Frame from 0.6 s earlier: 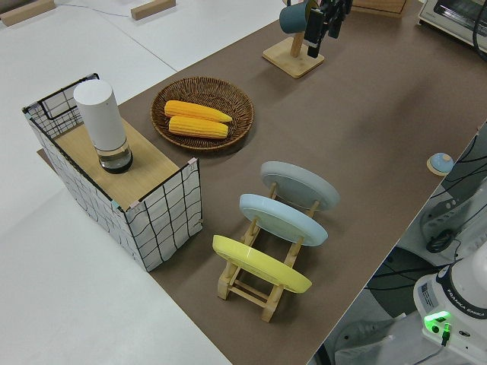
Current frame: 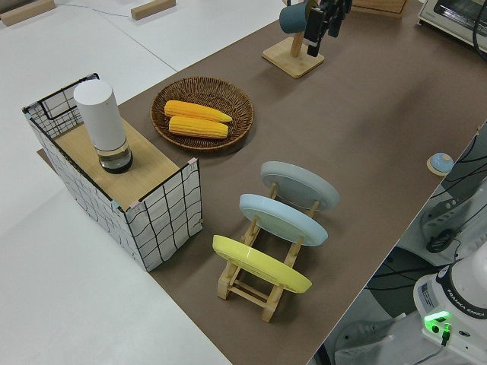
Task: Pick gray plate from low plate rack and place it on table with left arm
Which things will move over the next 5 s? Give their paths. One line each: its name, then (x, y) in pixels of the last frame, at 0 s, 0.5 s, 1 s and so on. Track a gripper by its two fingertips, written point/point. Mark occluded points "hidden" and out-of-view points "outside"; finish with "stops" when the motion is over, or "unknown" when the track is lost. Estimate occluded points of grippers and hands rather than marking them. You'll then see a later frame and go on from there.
gray plate: (300, 186) (300, 186) (300, 186) (300, 186) (300, 186) (300, 186) (300, 186) (301, 184) (301, 182) (308, 163) (318, 141)
black robot gripper: (313, 55)/(333, 36) (306, 59)/(326, 43) (299, 67)/(319, 54) (294, 93)/(312, 82) (294, 131)/(306, 117) (293, 169)/(301, 152) (294, 191)/(298, 175) (297, 188)/(300, 178) (300, 186)/(301, 181) (308, 165)/(309, 161) (318, 143)/(320, 139)

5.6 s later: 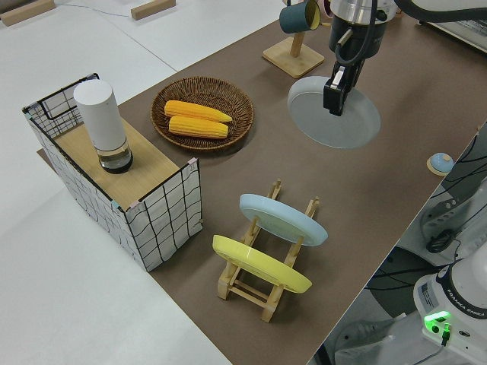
gray plate: (334, 113) (343, 101) (351, 92) (349, 105) (348, 116) (348, 121) (347, 128) (344, 135) stops
black robot gripper: (335, 114)/(337, 109) (336, 105)/(339, 101) (338, 100)/(340, 94) (336, 111)/(338, 105) (335, 120)/(337, 115) (333, 124)/(336, 119) (327, 126)/(338, 113) (321, 128)/(339, 106) (313, 95)/(335, 73) (305, 59)/(330, 38) (300, 49)/(326, 30)

